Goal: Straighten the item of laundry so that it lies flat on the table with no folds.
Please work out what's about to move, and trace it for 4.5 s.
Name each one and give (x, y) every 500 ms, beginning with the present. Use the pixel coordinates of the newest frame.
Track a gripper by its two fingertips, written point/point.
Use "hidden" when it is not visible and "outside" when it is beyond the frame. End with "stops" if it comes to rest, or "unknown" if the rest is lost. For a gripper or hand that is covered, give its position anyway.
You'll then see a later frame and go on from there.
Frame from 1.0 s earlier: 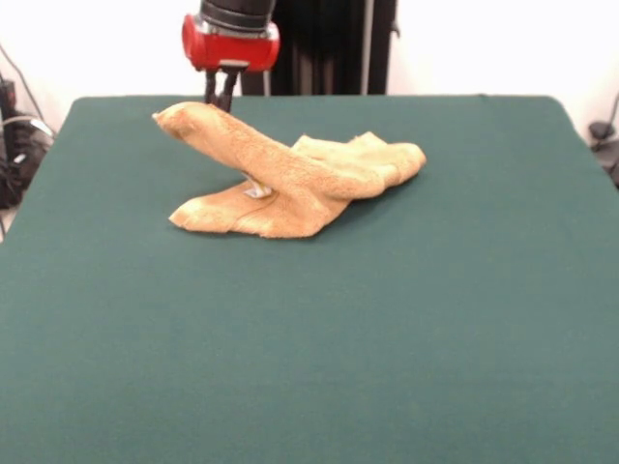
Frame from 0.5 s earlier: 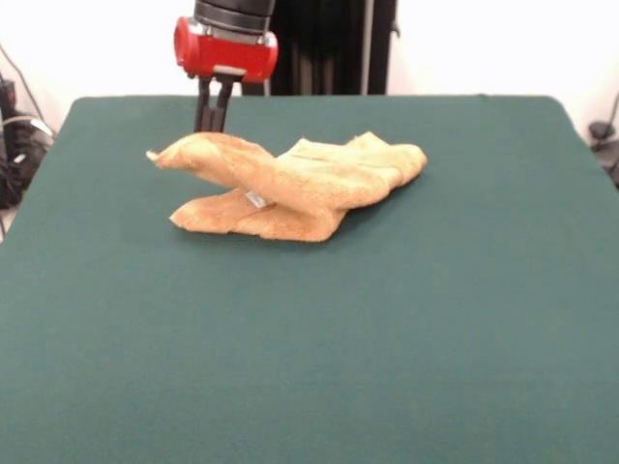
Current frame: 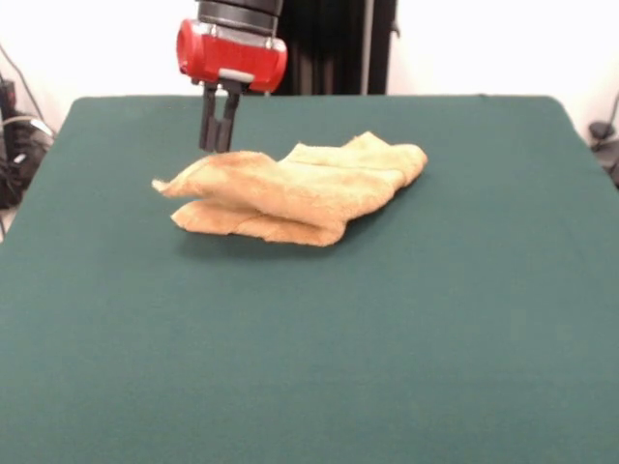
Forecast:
gripper: (217, 150)/(217, 150) (223, 192)/(223, 192) (216, 210)/(216, 210) (208, 185)/(208, 185) (194, 166)/(194, 166) (212, 167)/(172, 160) (208, 174)/(169, 168) (216, 177)/(179, 172) (251, 175)/(216, 172) (286, 170)/(253, 168)

